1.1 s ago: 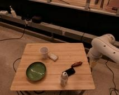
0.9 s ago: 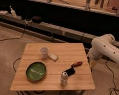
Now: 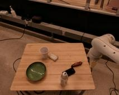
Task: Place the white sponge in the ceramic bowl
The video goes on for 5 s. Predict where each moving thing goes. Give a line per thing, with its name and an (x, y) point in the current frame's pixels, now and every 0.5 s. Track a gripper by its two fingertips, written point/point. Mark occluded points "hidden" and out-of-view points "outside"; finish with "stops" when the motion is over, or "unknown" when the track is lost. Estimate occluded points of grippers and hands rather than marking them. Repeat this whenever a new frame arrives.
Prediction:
robot's right gripper: (91, 68)/(89, 57) (91, 68)/(89, 57) (91, 68)/(89, 57) (84, 59)/(83, 48) (75, 52)/(75, 42) (70, 52)/(71, 42) (70, 52)/(70, 42) (61, 61)/(61, 53) (57, 61)/(57, 53) (54, 61)/(54, 53) (54, 62)/(55, 54)

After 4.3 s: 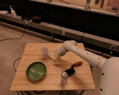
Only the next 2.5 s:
white sponge: (53, 57) (53, 57) (53, 57) (52, 58) (51, 59) (41, 57)
robot's right gripper: (55, 61)/(55, 52) (54, 62)/(54, 53) (55, 62)/(56, 55) (55, 60)/(55, 59) (55, 60)/(55, 60) (44, 59)/(44, 58)

